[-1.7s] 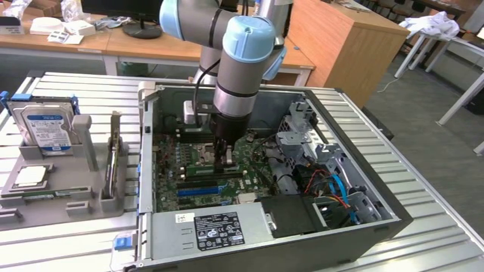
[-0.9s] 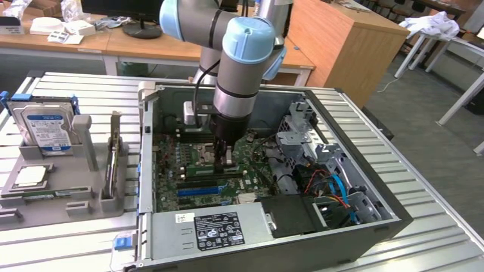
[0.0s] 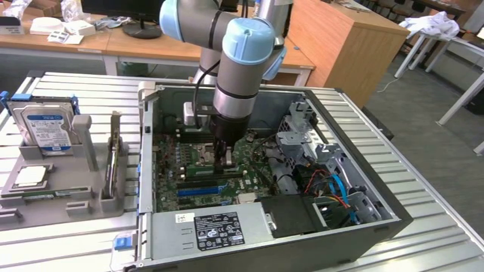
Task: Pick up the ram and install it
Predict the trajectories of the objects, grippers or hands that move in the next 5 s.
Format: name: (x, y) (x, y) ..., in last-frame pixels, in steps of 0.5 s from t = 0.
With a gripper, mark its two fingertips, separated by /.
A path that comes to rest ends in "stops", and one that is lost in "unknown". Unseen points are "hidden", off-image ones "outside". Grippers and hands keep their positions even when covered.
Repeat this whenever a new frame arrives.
black robot gripper: (219, 173)/(219, 170) (218, 174)/(218, 171) (218, 174)/(218, 171) (218, 175)/(218, 172) (218, 175)/(218, 172) (218, 176)/(218, 170) (218, 175)/(218, 168) (219, 175)/(218, 167) (220, 169)/(219, 161) (221, 163)/(220, 155) (222, 157)/(222, 150)

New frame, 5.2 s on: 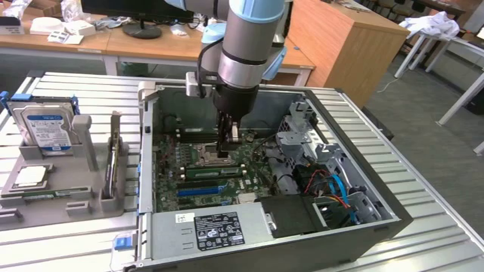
black robot gripper: (222, 157)/(222, 150) (222, 157)/(222, 150) (222, 156)/(222, 151) (222, 155)/(222, 153) (224, 150)/(224, 148) (225, 145)/(225, 143) (225, 145)/(225, 143) (225, 145)/(225, 143) (226, 145)/(226, 143) (234, 145)/(234, 143) (240, 145)/(240, 143)

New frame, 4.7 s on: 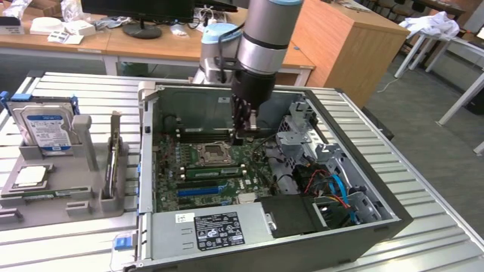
black robot gripper: (237, 145)/(237, 143) (243, 146)/(243, 143) (246, 147)/(246, 145) (246, 150)/(246, 148) (245, 153)/(245, 151) (245, 156)/(245, 154) (244, 159)/(244, 157) (244, 162)/(244, 159) (243, 164)/(243, 162) (243, 167)/(243, 164) (243, 168)/(243, 166)

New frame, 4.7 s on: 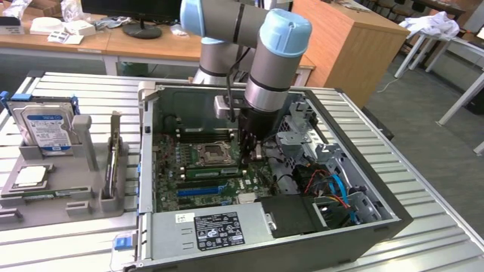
black robot gripper: (243, 168)/(243, 165) (242, 168)/(242, 166) (242, 169)/(242, 167) (242, 169)/(242, 167) (241, 170)/(241, 168) (239, 170)/(239, 167) (238, 169)/(238, 167) (232, 169)/(232, 167) (223, 170)/(223, 168) (214, 171)/(214, 168) (206, 172)/(206, 169)

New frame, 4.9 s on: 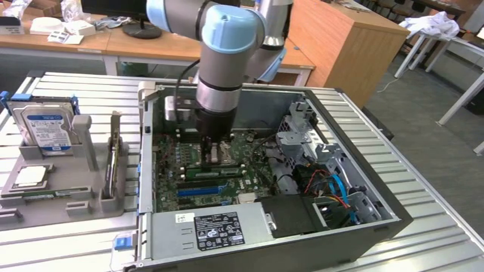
black robot gripper: (206, 172)/(206, 169) (202, 172)/(202, 170) (199, 173)/(199, 171) (195, 174)/(195, 172) (191, 174)/(191, 172) (193, 170)/(193, 168) (200, 167)/(200, 165) (208, 166)/(208, 164) (218, 165)/(218, 162) (228, 165)/(228, 162) (236, 164)/(236, 162)

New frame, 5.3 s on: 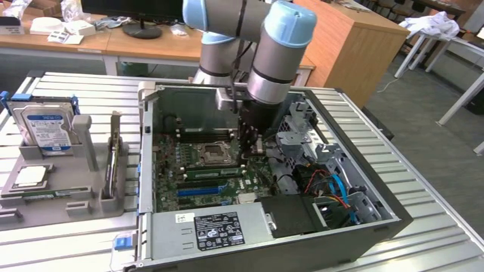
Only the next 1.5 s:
black robot gripper: (241, 164)/(241, 162) (246, 157)/(246, 155) (251, 150)/(251, 148) (257, 143)/(257, 141)

